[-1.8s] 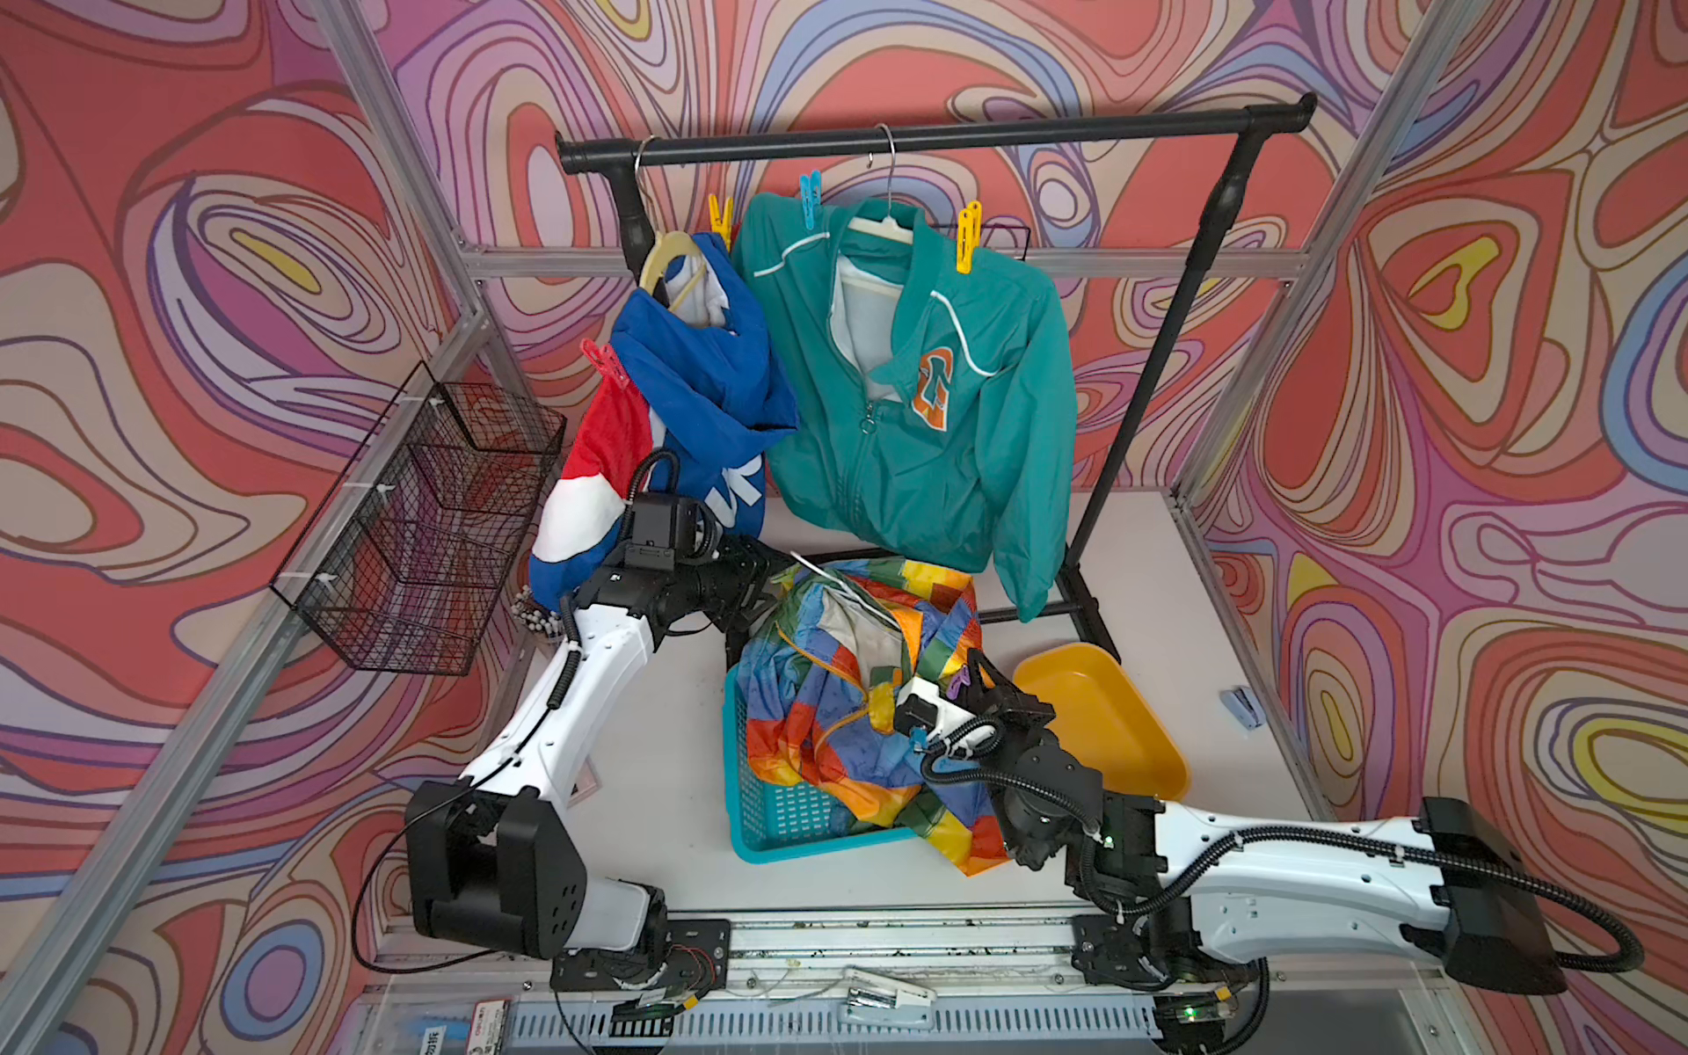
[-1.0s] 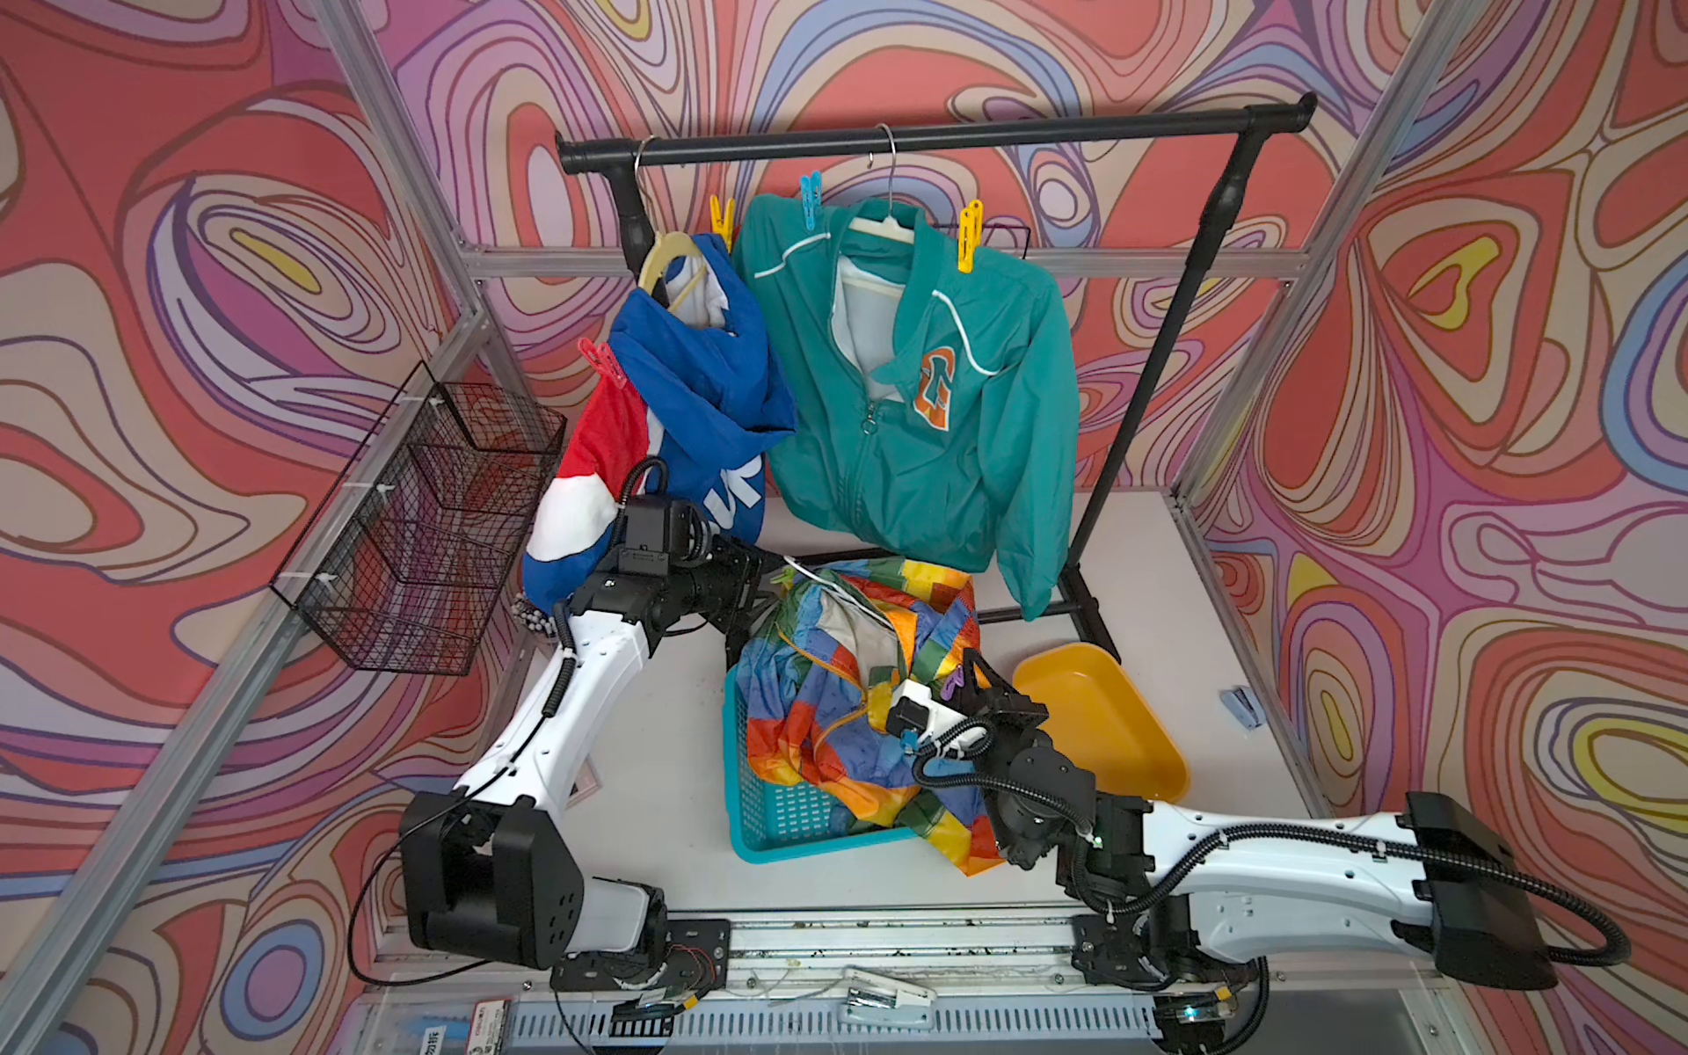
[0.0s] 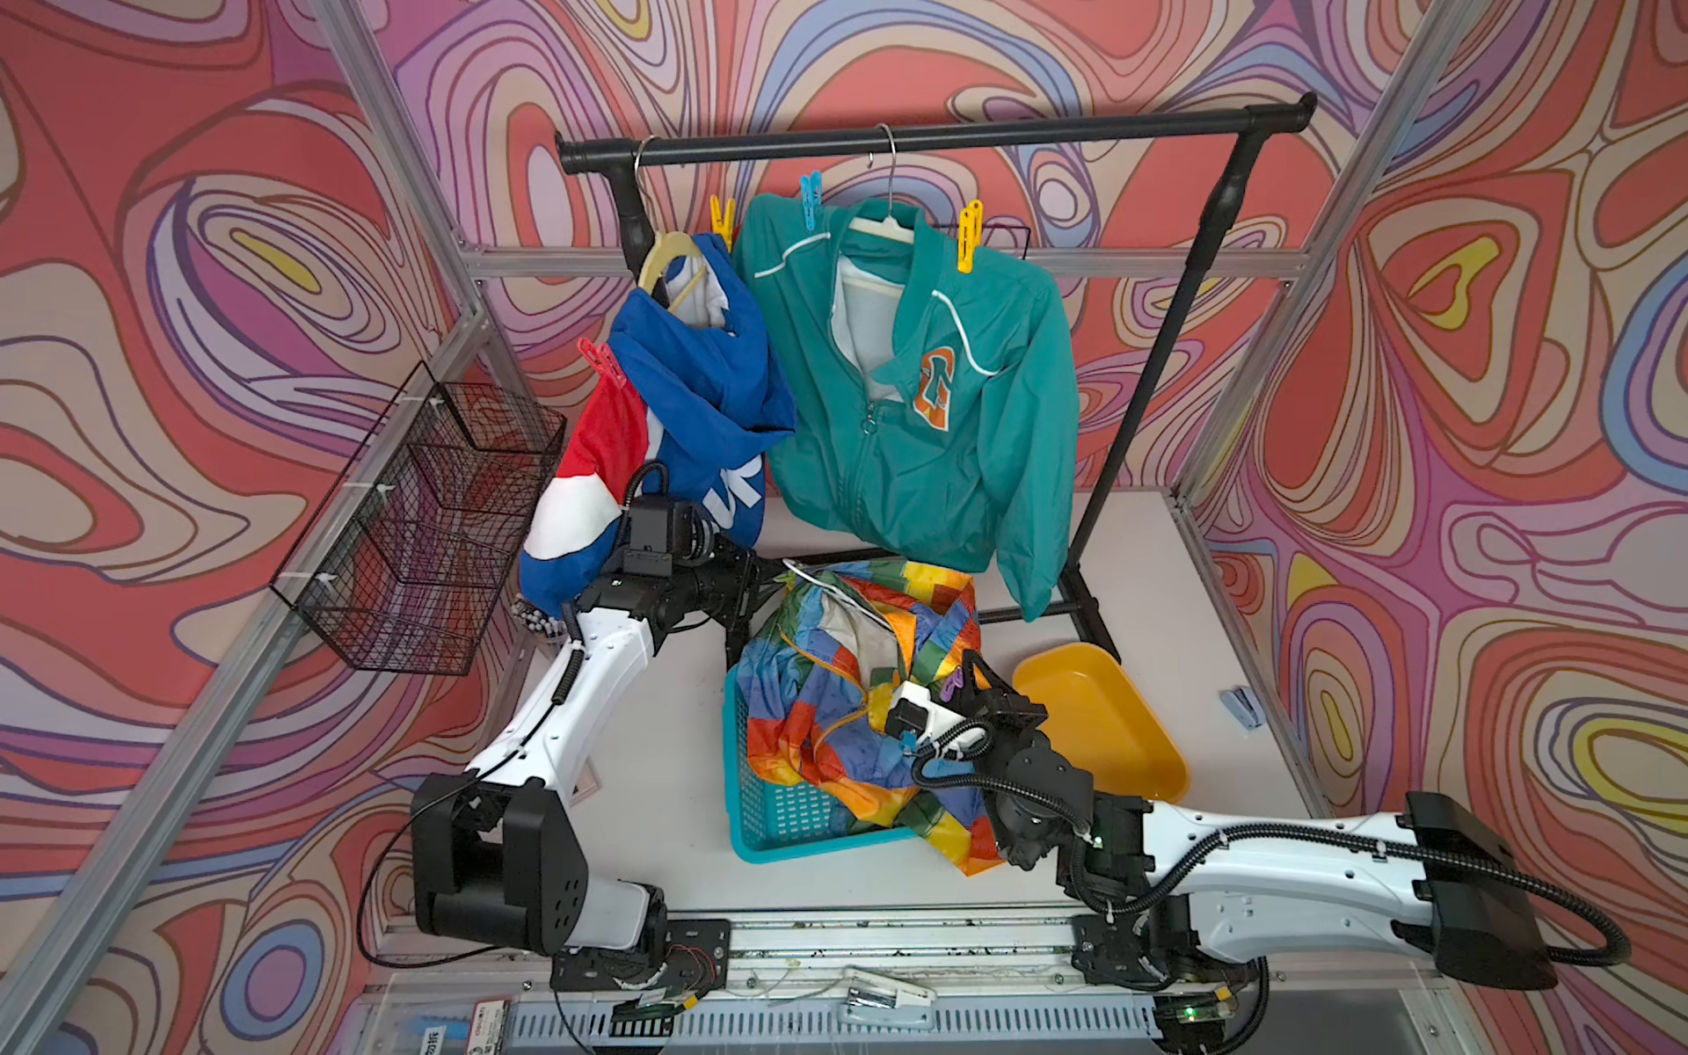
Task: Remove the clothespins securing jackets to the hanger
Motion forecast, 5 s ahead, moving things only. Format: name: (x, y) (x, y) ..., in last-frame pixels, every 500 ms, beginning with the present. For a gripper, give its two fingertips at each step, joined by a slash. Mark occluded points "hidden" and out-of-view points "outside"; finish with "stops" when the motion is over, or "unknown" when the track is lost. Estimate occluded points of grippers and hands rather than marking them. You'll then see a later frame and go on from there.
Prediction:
rainbow jacket: (857, 699) (857, 701) (863, 701) (875, 694) (874, 672) (878, 657) stops
white wire hanger: (857, 615) (857, 611) (858, 600) (857, 563) (844, 522) (847, 506) stops
green clothespin: (781, 578) (777, 561) (770, 550) (758, 563) (786, 608) (889, 694) hidden hidden hidden hidden hidden
purple clothespin: (960, 673) (958, 671) (957, 667) hidden (915, 562) hidden hidden hidden hidden hidden hidden
blue, red and white jacket: (659, 427) (656, 426) (652, 425) (659, 429) (683, 437) (709, 443) stops
robot's left gripper: (783, 580)/(786, 568) (776, 576)/(778, 568) (759, 553)/(761, 546) (748, 573)/(751, 567) (766, 616)/(771, 613) (877, 703)/(884, 706) (1019, 768)/(1026, 774) (1113, 755)/(1120, 761) (1096, 756)/(1102, 761) (1075, 749)/(1109, 781) (1097, 768)/(1147, 821)
robot's right gripper: (966, 654)/(966, 654) (974, 656)/(974, 656) (967, 647)/(967, 647) (964, 623)/(964, 623) (935, 583)/(935, 583) stops

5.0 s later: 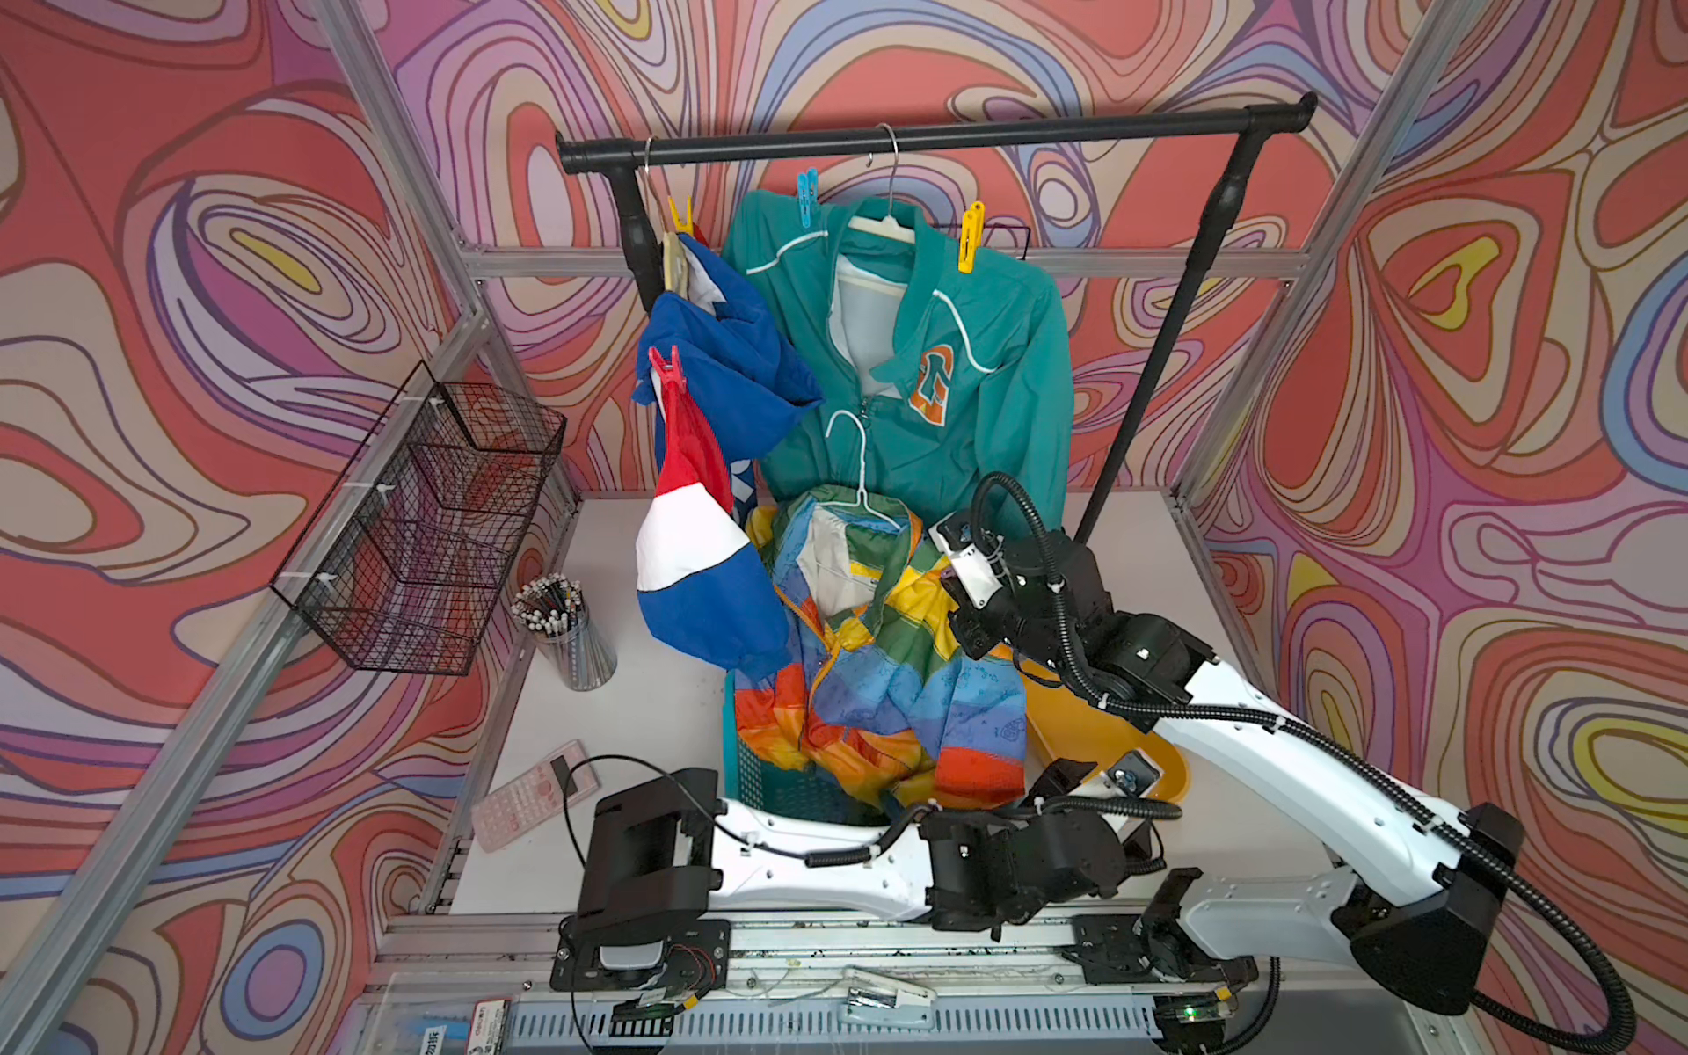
rainbow jacket: (876, 651) (876, 657) (878, 673) (878, 677) (878, 681) stops
white wire hanger: (860, 504) (868, 512) (862, 525) (861, 529) (860, 534) stops
robot's left gripper: (1097, 768)/(1147, 821) (979, 733)/(1039, 780) (810, 587)/(884, 612) (823, 491)/(886, 513) (865, 491)/(878, 495) (868, 492)/(871, 493) (868, 497)/(871, 498) (865, 496)/(868, 497) stops

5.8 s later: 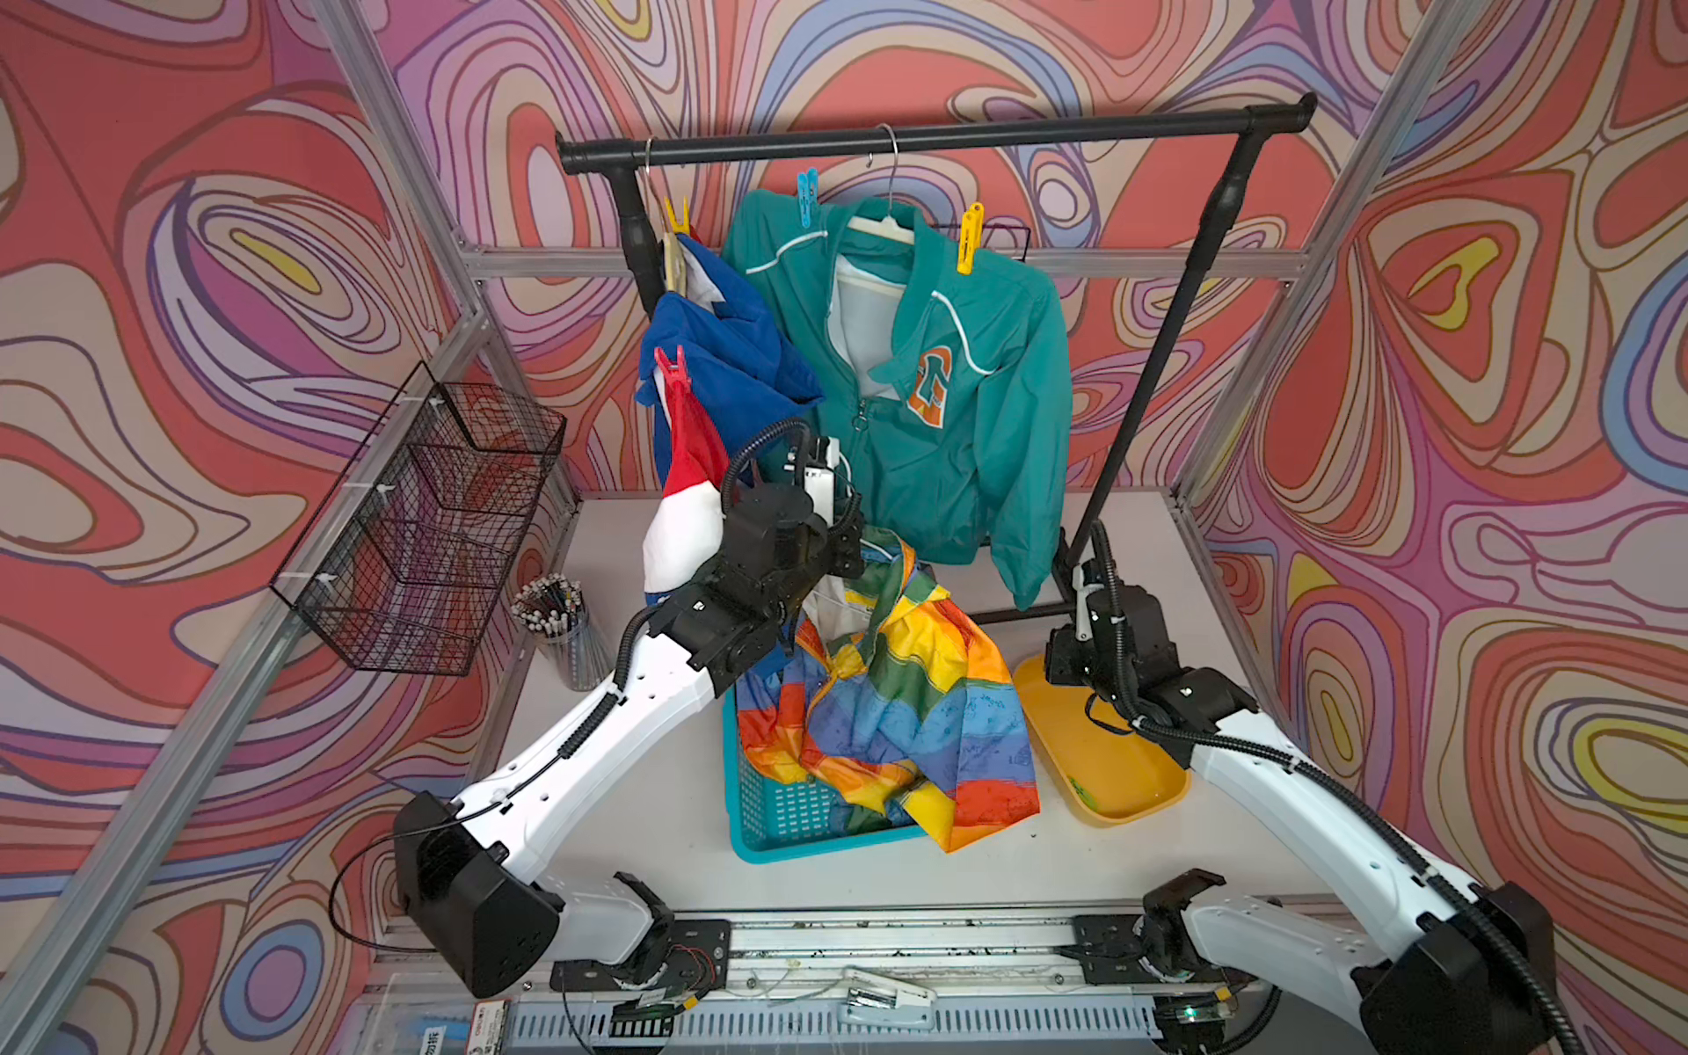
white wire hanger: (852, 541) (852, 541) (848, 541) (847, 541) (847, 541) (838, 544) (810, 555) stops
blue, red and white jacket: (723, 451) (723, 451) (722, 451) (720, 451) (720, 451) (713, 450) (694, 447) stops
robot's left gripper: (853, 501)/(856, 501) (851, 502)/(854, 503) (842, 504)/(845, 504) (839, 502)/(841, 502) (839, 501)/(842, 502) (830, 500)/(833, 500) (785, 509)/(788, 509) (757, 522)/(760, 521) stops
robot's right gripper: (1055, 636)/(1057, 636) (1046, 672)/(1078, 678) (1034, 611)/(1065, 609) (977, 657)/(1001, 643) (967, 671)/(975, 667) (993, 661)/(993, 661) (1013, 635)/(1013, 635) (1008, 643)/(1008, 643) (990, 637)/(1013, 631) (953, 656)/(967, 646) (989, 641)/(989, 641)

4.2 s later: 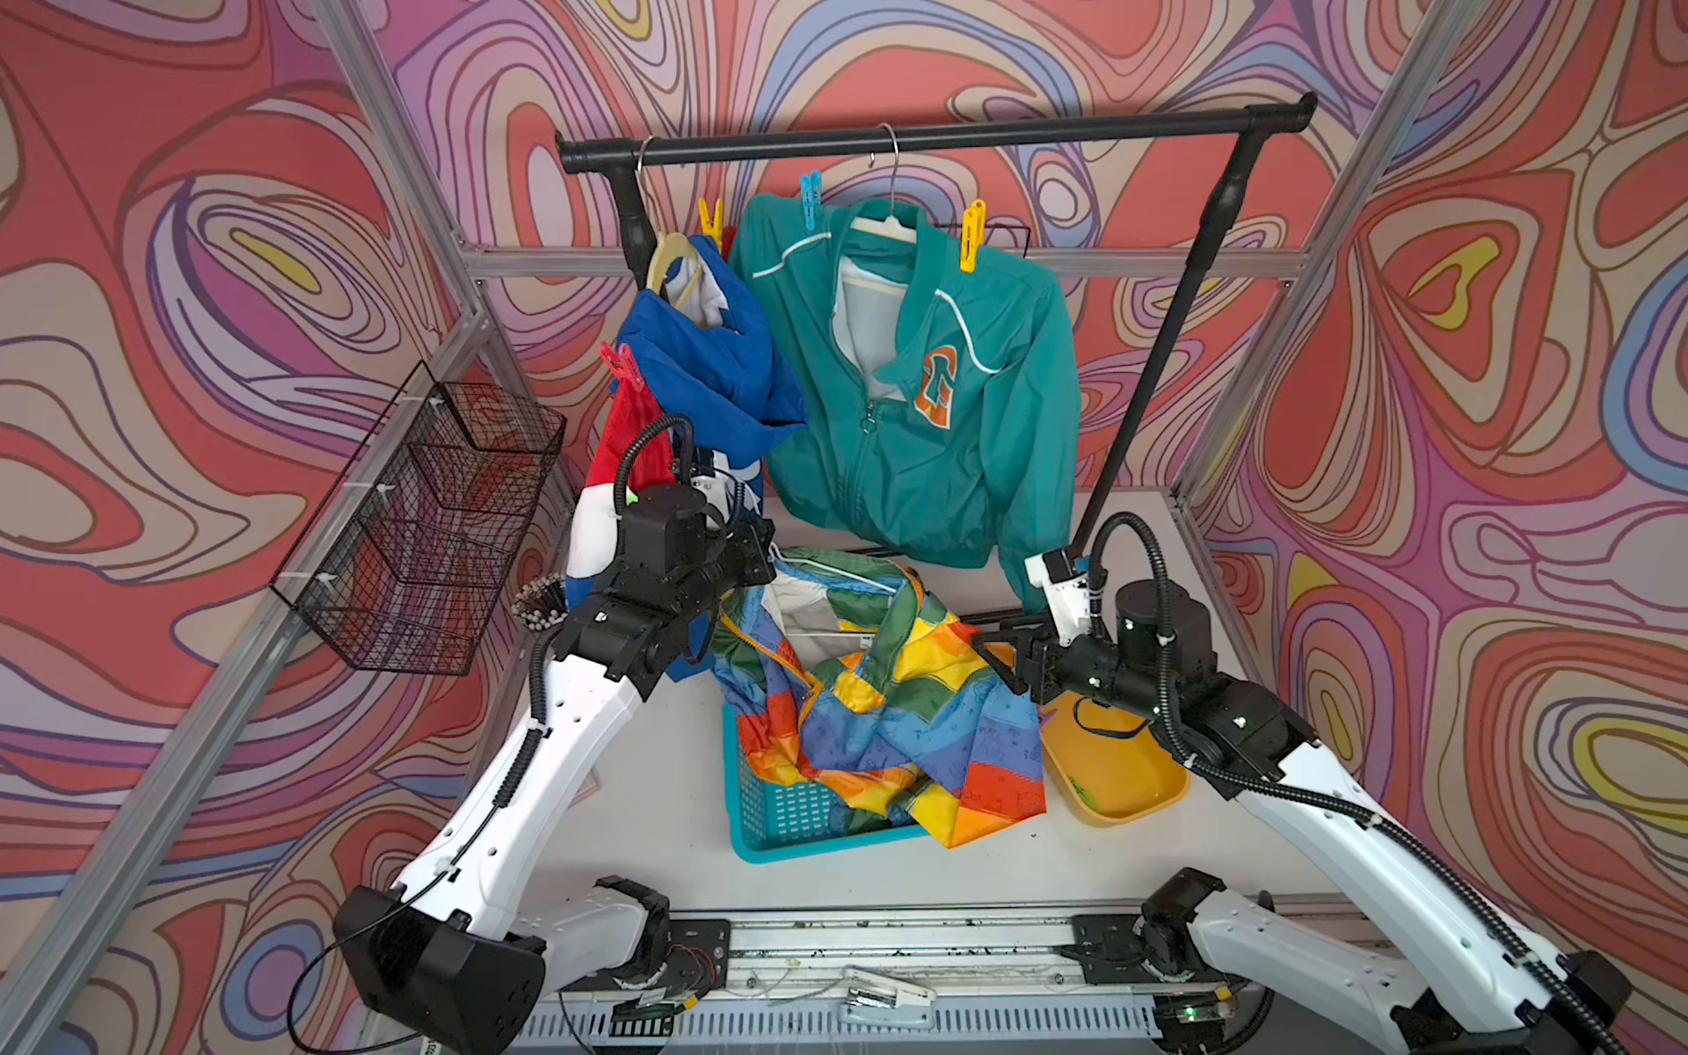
white wire hanger: (802, 564) (803, 564) (801, 570) (801, 579) (812, 582) (838, 595) (858, 605) (868, 607) (877, 604) (915, 612) (1042, 575)
robot's left gripper: (767, 526)/(770, 526) (771, 524)/(774, 524) (765, 530)/(768, 530) (749, 539)/(752, 538) (751, 533)/(753, 532) (803, 539)/(805, 539) (819, 546)/(822, 546) (829, 545)/(832, 545) (833, 544)/(837, 544) (786, 522)/(838, 527) (748, 548)/(804, 545)
robot's right gripper: (972, 640)/(997, 628) (966, 647)/(966, 647) (995, 645)/(995, 645) (993, 646)/(993, 646) (987, 659)/(987, 659) (943, 668)/(951, 666) (996, 649)/(1017, 636) (978, 662)/(988, 655) (976, 660)/(976, 660) (1025, 664)/(1025, 664) (1173, 615)/(1173, 615)

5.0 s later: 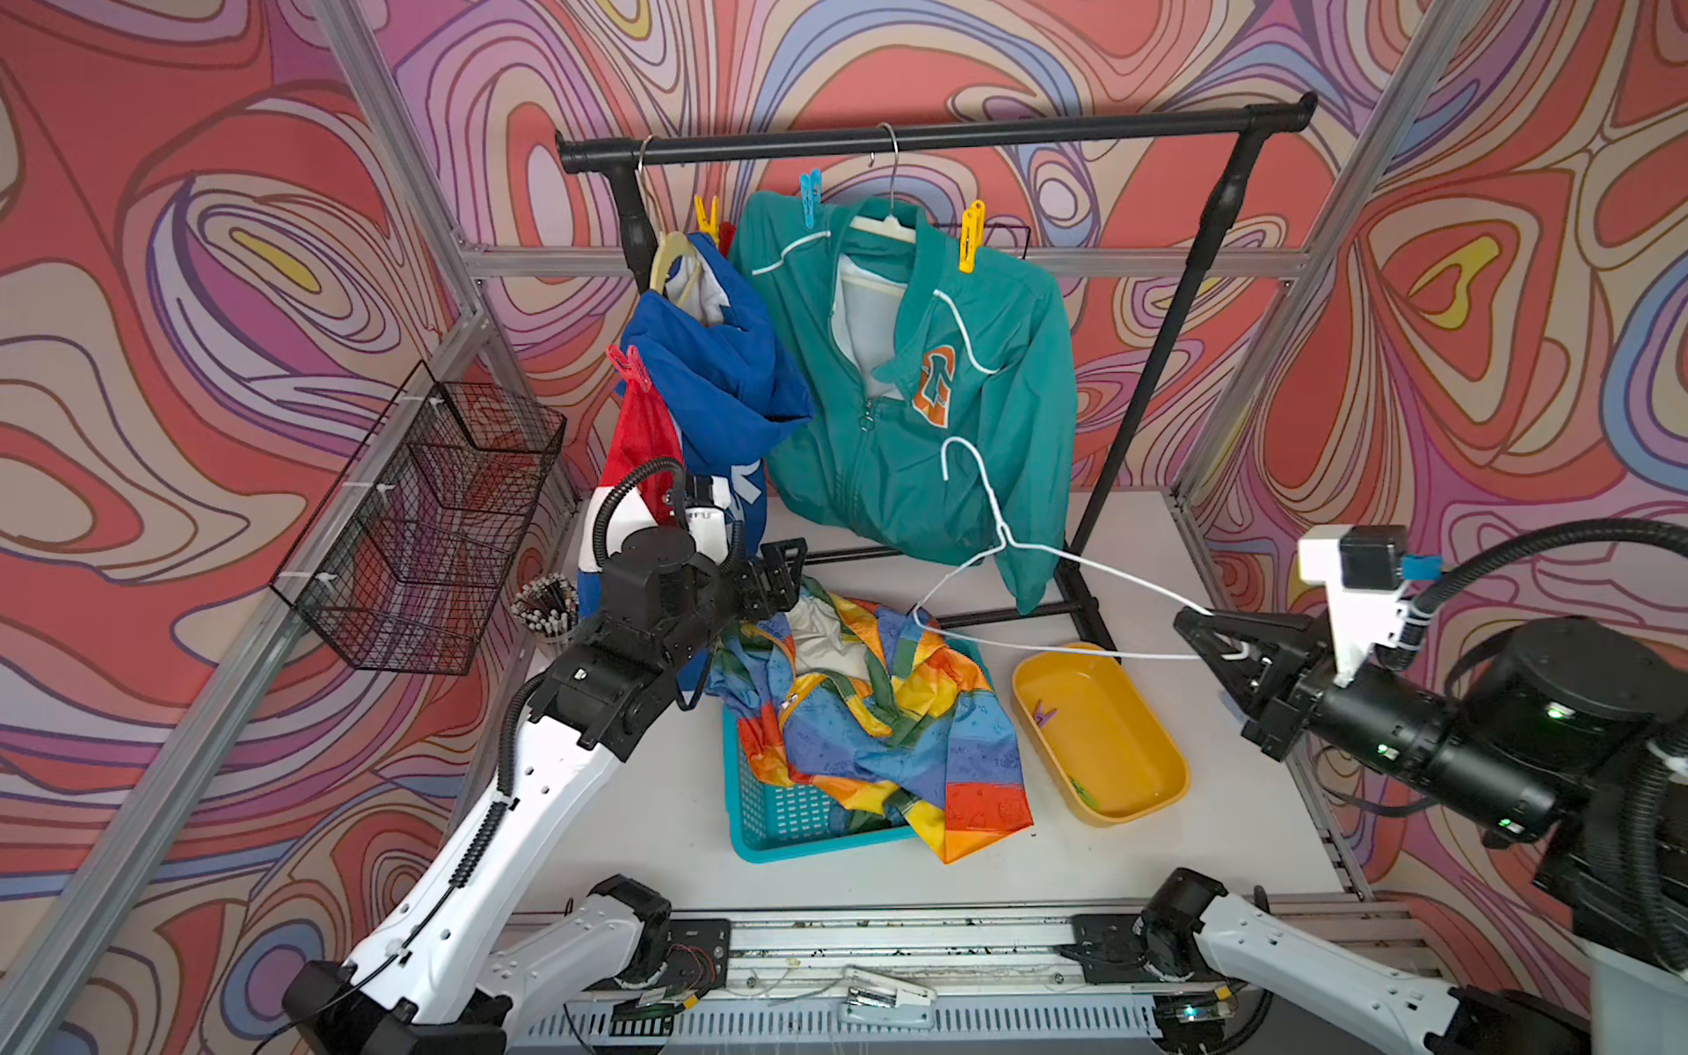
white wire hanger: (1042, 575) (1160, 549) (1189, 520) (1174, 414) (1206, 313) (1181, 254) (1132, 260) (1098, 276) (1116, 284) (1091, 279) (1110, 282)
robot's left gripper: (748, 548)/(804, 545) (757, 560)/(811, 557) (759, 571)/(813, 569) (760, 577)/(813, 574) (755, 585)/(809, 582) (757, 589)/(810, 585) (754, 592)/(806, 589) (742, 604)/(797, 600) (721, 642)/(786, 635) (737, 642)/(795, 636) (802, 644)/(803, 644)
robot's right gripper: (1173, 615)/(1173, 615) (1250, 578)/(1250, 578) (1258, 557)/(1258, 557) (1230, 456)/(1230, 456) (1297, 387)/(1297, 387) (1242, 301)/(1242, 301) (1165, 334)/(1165, 334) (1168, 390)/(1231, 386) (1074, 555)/(1122, 545) (988, 693)/(1023, 683) (961, 718)/(970, 716)

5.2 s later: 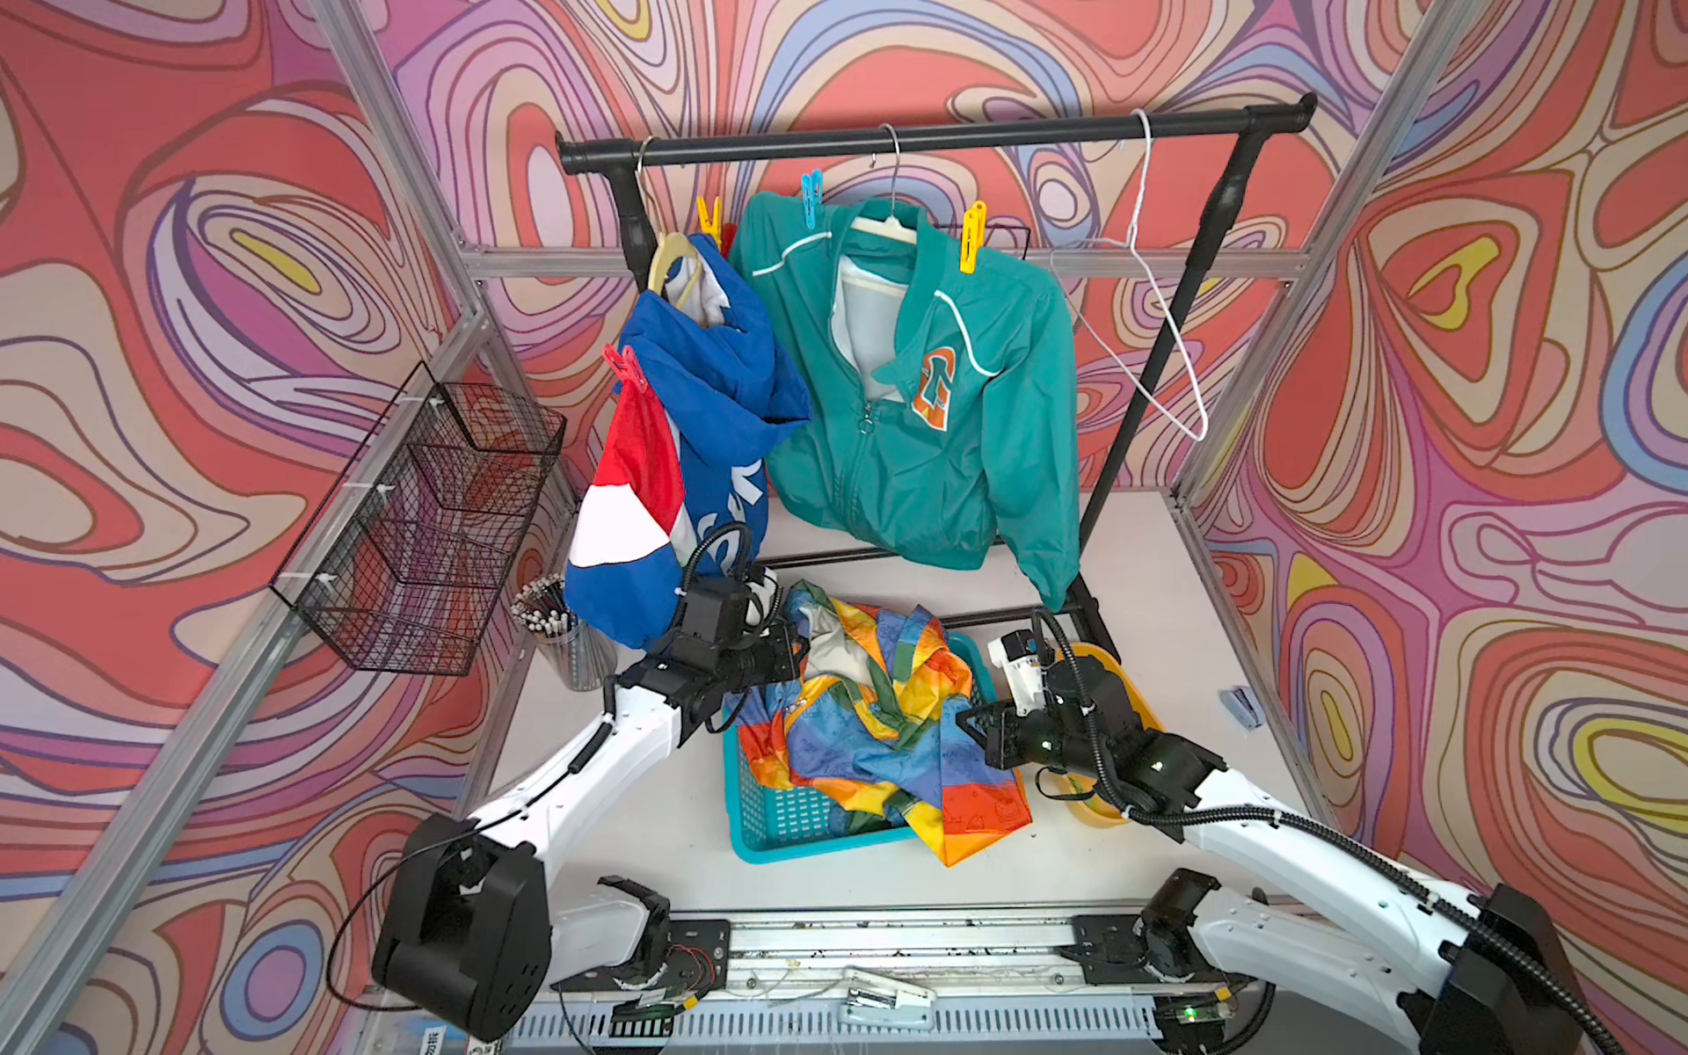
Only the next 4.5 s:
white wire hanger: (1129, 285) (1105, 279) (1115, 282) (1094, 277) (1131, 280) stops
blue, red and white jacket: (683, 440) (715, 452) (737, 451) (737, 442) (731, 430) (733, 444) stops
robot's left gripper: (807, 645)/(809, 645) (864, 699)/(866, 699) (851, 771)/(870, 773) (790, 690)/(858, 700) (766, 665)/(821, 667) (846, 742)/(848, 742) (830, 783)/(831, 783) (793, 727)/(843, 729) (775, 692)/(841, 700) (785, 678)/(851, 686)
robot's right gripper: (957, 718)/(957, 718) (914, 691)/(914, 691) (923, 690)/(923, 690) (927, 708)/(927, 708) (930, 709)/(930, 709) (934, 705)/(934, 705) (925, 703)/(925, 703) (912, 692)/(943, 688) (917, 638)/(963, 621) (965, 548)/(1020, 524)

